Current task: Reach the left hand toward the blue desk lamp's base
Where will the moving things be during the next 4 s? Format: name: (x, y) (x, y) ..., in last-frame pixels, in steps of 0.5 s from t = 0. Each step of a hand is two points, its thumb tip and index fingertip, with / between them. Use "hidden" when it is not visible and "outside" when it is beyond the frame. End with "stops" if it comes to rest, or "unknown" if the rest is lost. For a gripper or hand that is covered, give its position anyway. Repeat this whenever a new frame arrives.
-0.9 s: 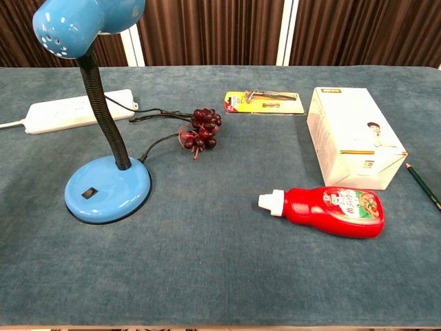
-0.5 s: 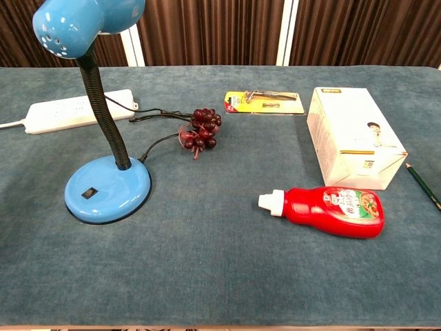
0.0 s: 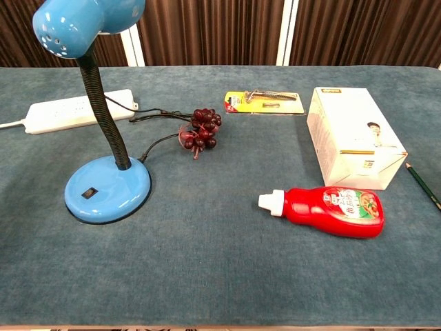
left robot hand: outside outside outside (0, 216)/(48, 165) (19, 222)/(67, 175) (39, 226)/(85, 183) (45, 229)/(92, 188) (47, 234)/(94, 190) (44, 226)/(89, 183)

